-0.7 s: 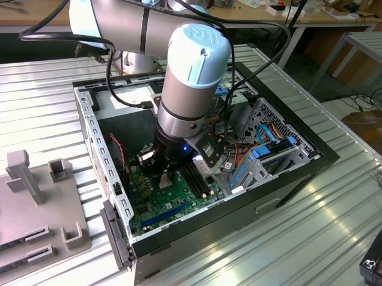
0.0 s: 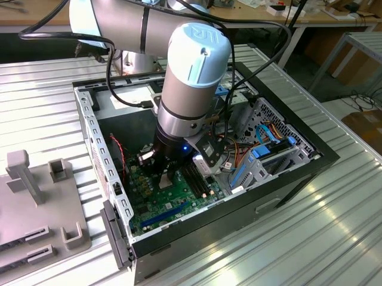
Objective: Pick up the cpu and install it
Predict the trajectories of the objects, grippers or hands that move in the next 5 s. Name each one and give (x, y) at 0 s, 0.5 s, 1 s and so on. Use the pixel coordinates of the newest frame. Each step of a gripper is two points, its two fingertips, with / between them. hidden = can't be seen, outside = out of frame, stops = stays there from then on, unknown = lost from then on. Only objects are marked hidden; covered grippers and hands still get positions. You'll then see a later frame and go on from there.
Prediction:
gripper: (170, 175)/(158, 179) (170, 175)/(158, 179) (170, 175)/(158, 178) (171, 171)/(159, 175) (176, 168)/(154, 174) (174, 169)/(157, 174) (168, 171)/(163, 172) stops

